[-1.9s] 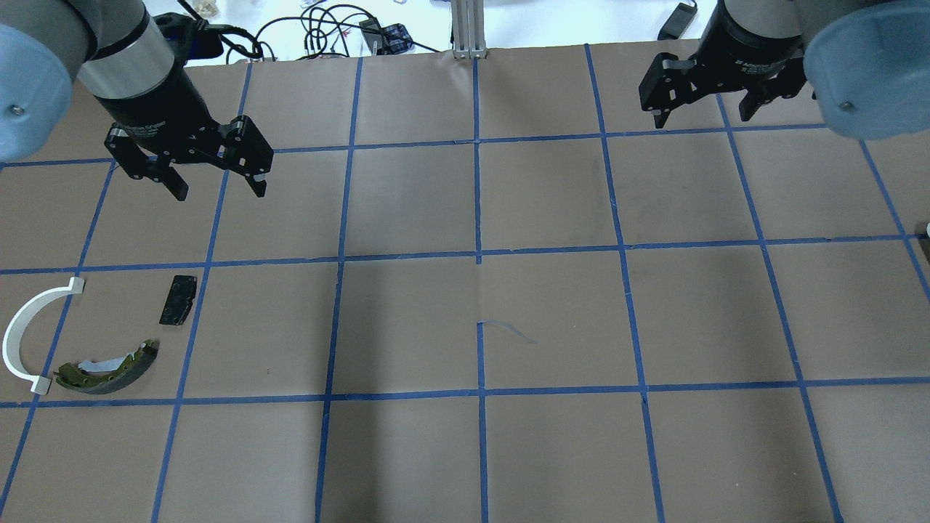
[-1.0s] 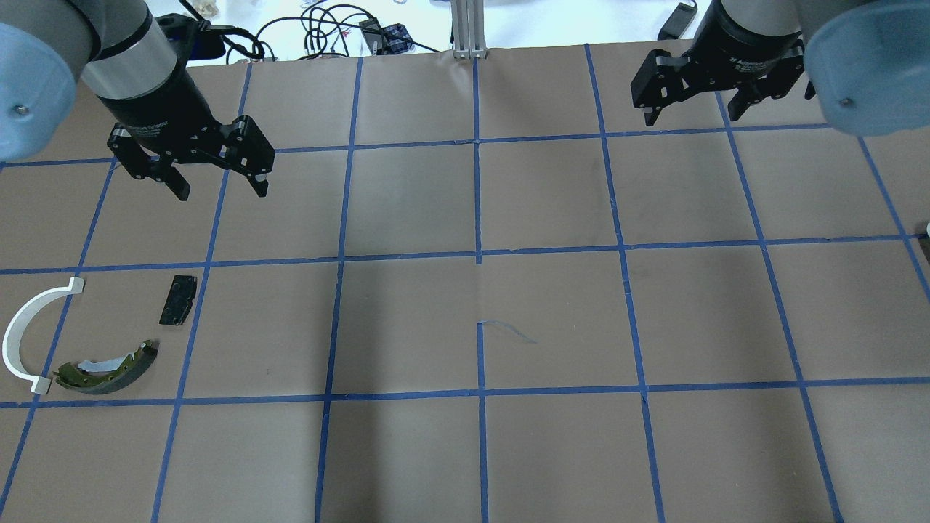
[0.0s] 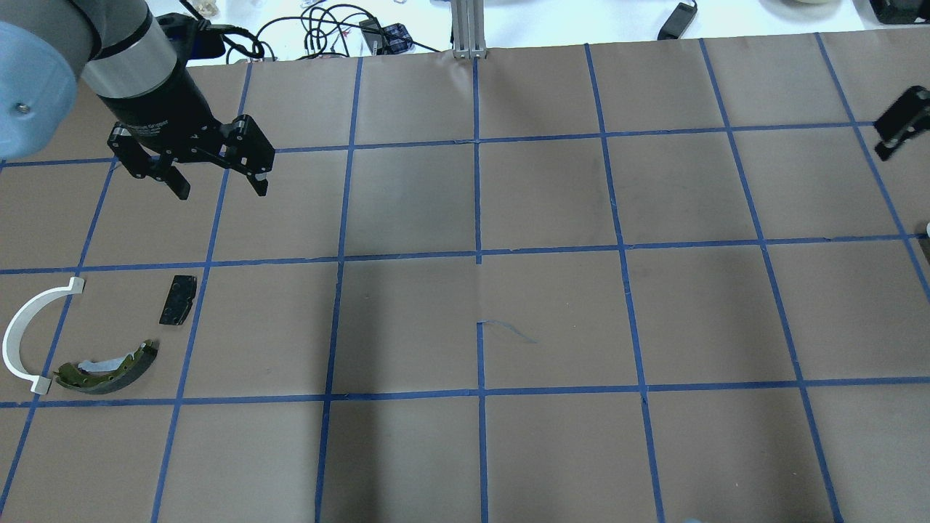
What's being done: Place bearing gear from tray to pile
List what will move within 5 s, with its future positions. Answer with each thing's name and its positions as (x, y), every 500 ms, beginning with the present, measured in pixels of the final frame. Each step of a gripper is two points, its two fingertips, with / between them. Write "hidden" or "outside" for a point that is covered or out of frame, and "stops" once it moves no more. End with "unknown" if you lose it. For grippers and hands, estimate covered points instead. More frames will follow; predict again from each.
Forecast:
robot's right gripper: (906, 149)/outside outside outside outside outside outside outside outside outside outside outside

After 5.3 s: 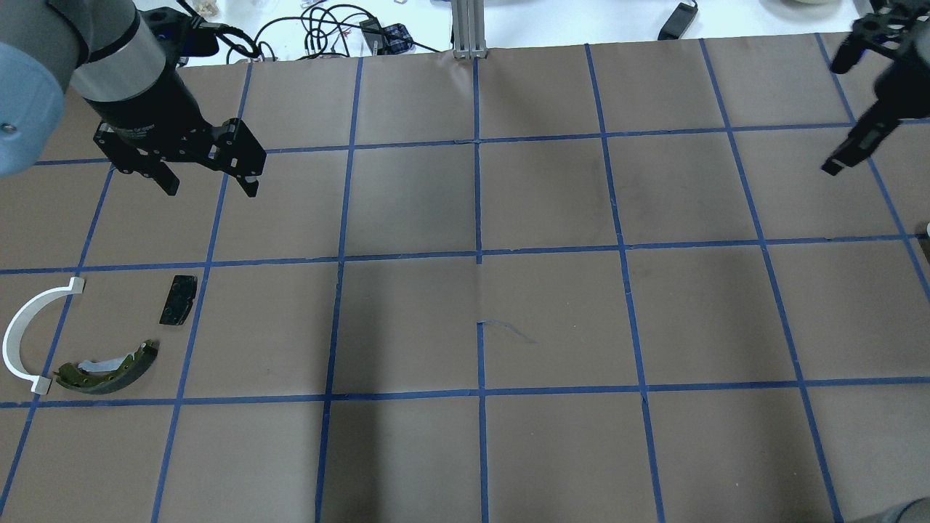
small black bearing gear: (830, 170) (636, 175) (494, 214) (455, 256) (452, 266) stops
robot's left gripper: (181, 190)/(254, 192) (193, 190)/(264, 190) (192, 187)/(264, 187) (197, 191)/(267, 190) (204, 194)/(272, 194) (228, 194)/(294, 193) (310, 196)/(371, 192) (383, 217)/(438, 213) (417, 237)/(468, 234) (428, 264)/(477, 263) (431, 274)/(472, 273)
robot's right gripper: (836, 162)/(844, 152) (628, 173)/(642, 167) (489, 218)/(503, 216) (468, 256)/(485, 253) (475, 228)/(527, 220) (602, 182)/(660, 165) (799, 165)/(859, 143) outside outside outside outside

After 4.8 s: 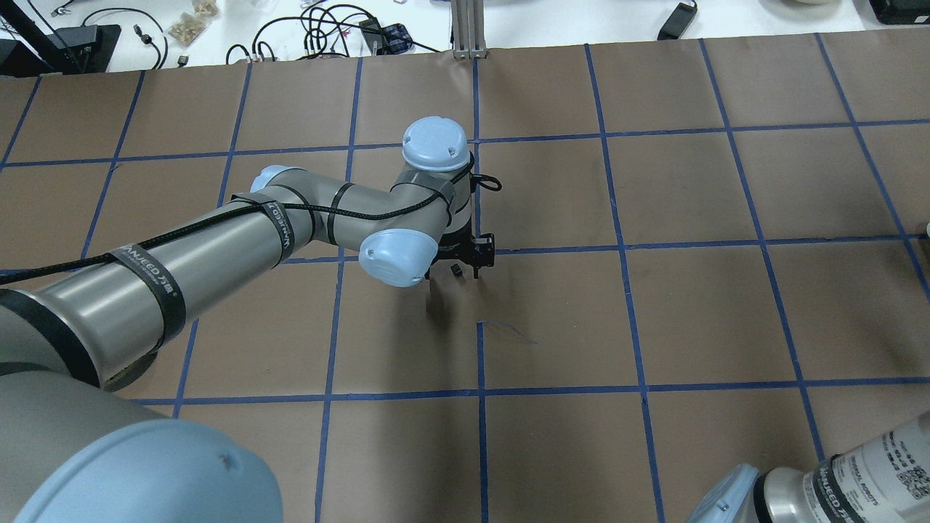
small black bearing gear: (456, 270) (456, 270) (455, 271) (444, 259) (374, 258) (278, 265) (182, 271) (140, 282) (128, 295) (134, 305) (138, 307)
small black bearing gear: hidden hidden hidden hidden hidden hidden (693, 230) (619, 251) (503, 285) (458, 296) (457, 296)
robot's left gripper: (430, 274)/(473, 273) (434, 270)/(471, 269) (442, 273)/(464, 273) (446, 264)/(453, 264) (382, 233)/(390, 232) (272, 223)/(281, 222) (179, 258)/(187, 258) (117, 290)/(124, 290) (120, 297)/(127, 298) (134, 308)/(141, 308) (126, 307)/(148, 308)
robot's right gripper: outside outside outside outside outside outside (759, 219)/(773, 214) (587, 250)/(601, 249) (490, 289)/(503, 290) (463, 293)/(477, 295) (468, 254)/(516, 255)

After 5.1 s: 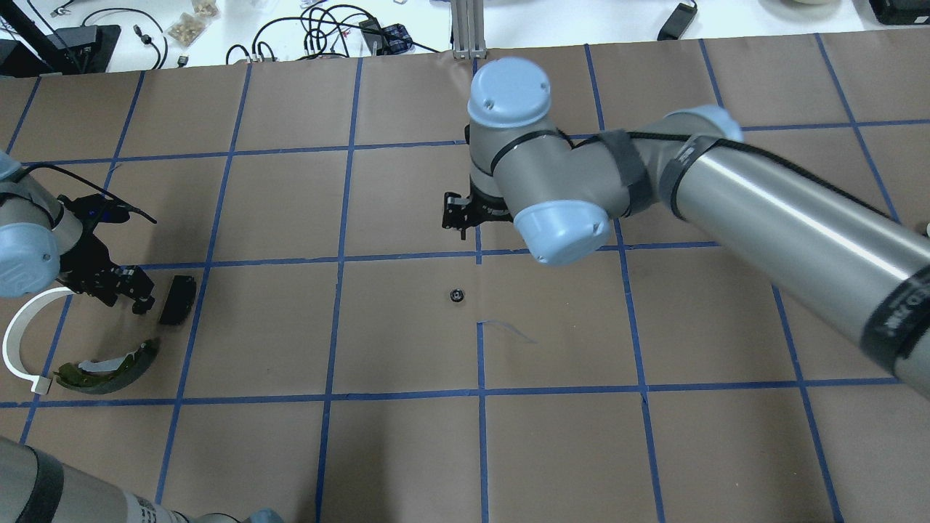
small black bearing gear: (456, 296) (456, 296) (456, 296) (456, 296) (456, 296) (456, 296) (452, 293) (428, 273) (404, 254) (367, 237) (247, 241)
robot's left gripper: (117, 302)/(150, 305) (113, 249)/(162, 254) (232, 205)/(284, 208) (341, 224)/(393, 223) (404, 254)/(456, 256) (428, 286)/(478, 291) (431, 293)/(477, 297) (442, 294)/(467, 296) (447, 282)/(460, 283) (357, 230)/(371, 230) (199, 209)/(214, 209)
robot's right gripper: (477, 236)/(533, 236) (579, 168)/(650, 160) (672, 149)/(758, 142) (653, 140)/(739, 149) (646, 148)/(731, 157) (648, 145)/(733, 154) (646, 127)/(730, 136) stops

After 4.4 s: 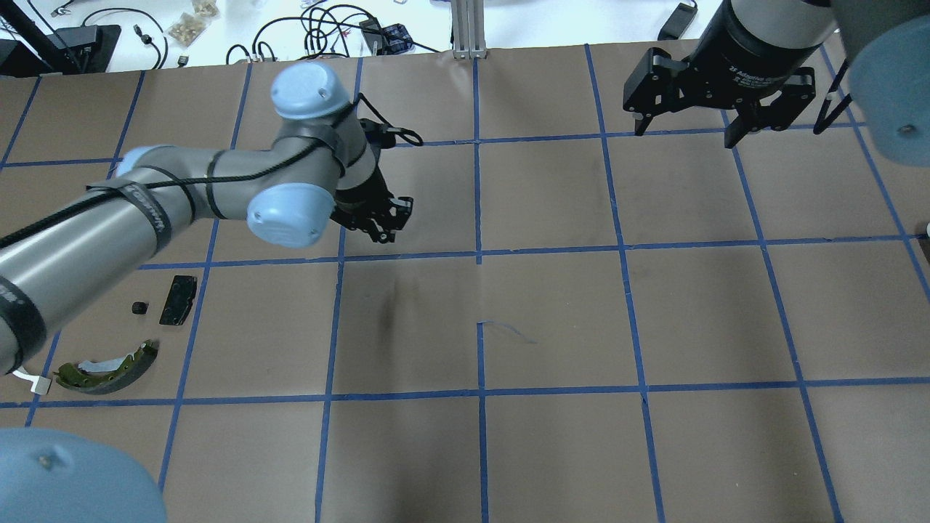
small black bearing gear: (384, 237) (263, 241) (143, 245) (94, 260) (112, 281) (122, 291) (127, 298) stops
robot's left gripper: (377, 237)/(390, 237) (219, 208)/(233, 208) (103, 231)/(117, 231) (85, 261)/(97, 262) (109, 281)/(121, 283) (120, 291)/(132, 293) (121, 296)/(132, 297) (114, 293)/(134, 296) (94, 270)/(123, 275) (80, 204)/(128, 202) (108, 148)/(173, 143)
robot's right gripper: (642, 130)/(726, 139) (642, 131)/(725, 140) (642, 132)/(725, 141) (642, 134)/(725, 143) (642, 134)/(725, 143) (642, 135)/(725, 143) (642, 135)/(725, 143) (642, 135)/(725, 143) (642, 135)/(725, 143) (642, 135)/(726, 144) (651, 163)/(737, 168)

